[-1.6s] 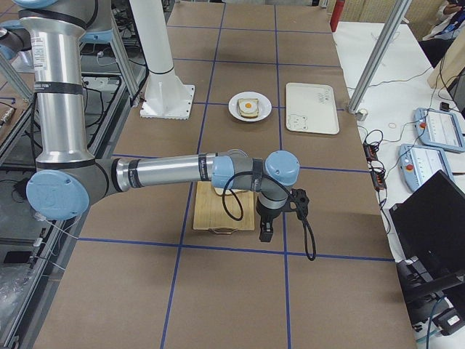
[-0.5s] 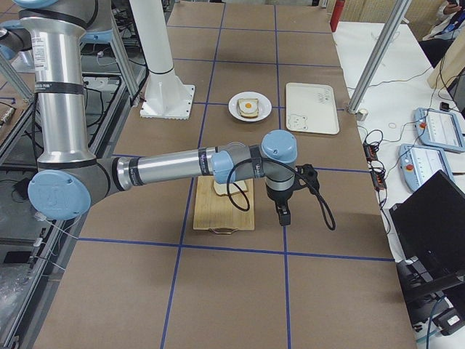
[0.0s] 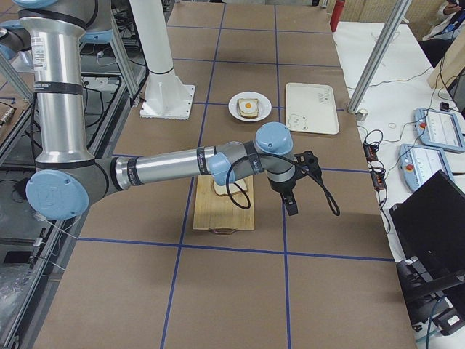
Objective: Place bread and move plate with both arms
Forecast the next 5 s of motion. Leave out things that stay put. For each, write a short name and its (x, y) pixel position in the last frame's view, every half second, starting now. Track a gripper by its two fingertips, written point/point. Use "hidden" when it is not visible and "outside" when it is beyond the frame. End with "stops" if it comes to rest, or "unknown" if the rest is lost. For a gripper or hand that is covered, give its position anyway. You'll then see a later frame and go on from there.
robot's right gripper: (282, 190)/(291, 213) (272, 184)/(277, 208) (251, 181)/(253, 203) (243, 182)/(245, 199) (238, 184)/(241, 198) (237, 185)/(239, 197) (236, 186)/(238, 195) (236, 188)/(237, 192) stops

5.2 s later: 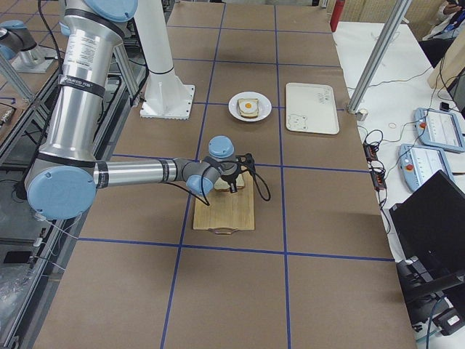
plain bread slice: (229, 182) hidden hidden hidden hidden (249, 100) (249, 101) (248, 103) stops
robot's left gripper: outside outside outside outside outside outside outside outside outside (278, 19)/(278, 20) (264, 53)/(266, 52)
robot's right gripper: (234, 187)/(235, 188) (229, 178)/(229, 178) (233, 169)/(233, 170) (255, 137)/(255, 138) (262, 102)/(262, 102) (254, 98)/(254, 98) (251, 108)/(251, 108) (255, 105)/(256, 111) (280, 112)/(282, 127) (301, 150)/(309, 166) (290, 189)/(295, 211)

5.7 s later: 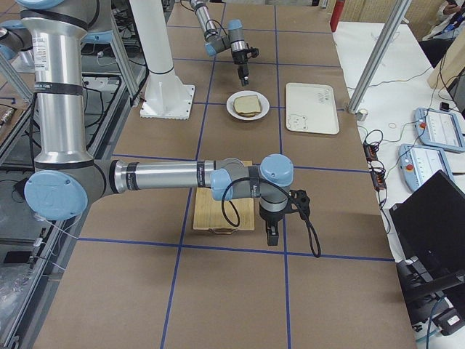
plain bread slice: (247, 105) (247, 105) (247, 105) (247, 105) (246, 105) (247, 105) (261, 98) (274, 92) (290, 89) (308, 95) (319, 100)
white round plate: (248, 105) (248, 105) (248, 105) (248, 106) (247, 106) (247, 106) (260, 99) (273, 92) (288, 89) (306, 95) (316, 100)
robot's left gripper: (244, 85)/(247, 83) (244, 91)/(246, 90) (243, 95)/(245, 94) (242, 97)/(244, 96) (243, 98)/(243, 98) (242, 97)/(242, 97) (241, 94)/(241, 94) (249, 89)/(249, 89) (276, 80)/(277, 80) (298, 89)/(299, 88) (301, 95)/(302, 95)

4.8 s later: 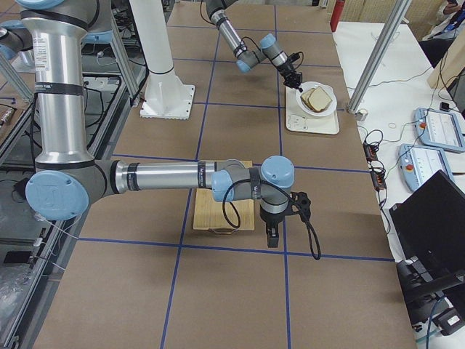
robot's left gripper: (301, 93)/(302, 93) (300, 95)/(301, 95) (286, 87)/(294, 85) (282, 73)/(286, 76) (290, 34)/(287, 43) (287, 0)/(283, 9) outside/(268, 2) outside/(261, 2) stops
robot's right gripper: (269, 220)/(271, 244) (268, 220)/(271, 244) (267, 221)/(270, 245) (266, 222)/(268, 246) (263, 224)/(265, 248) stops

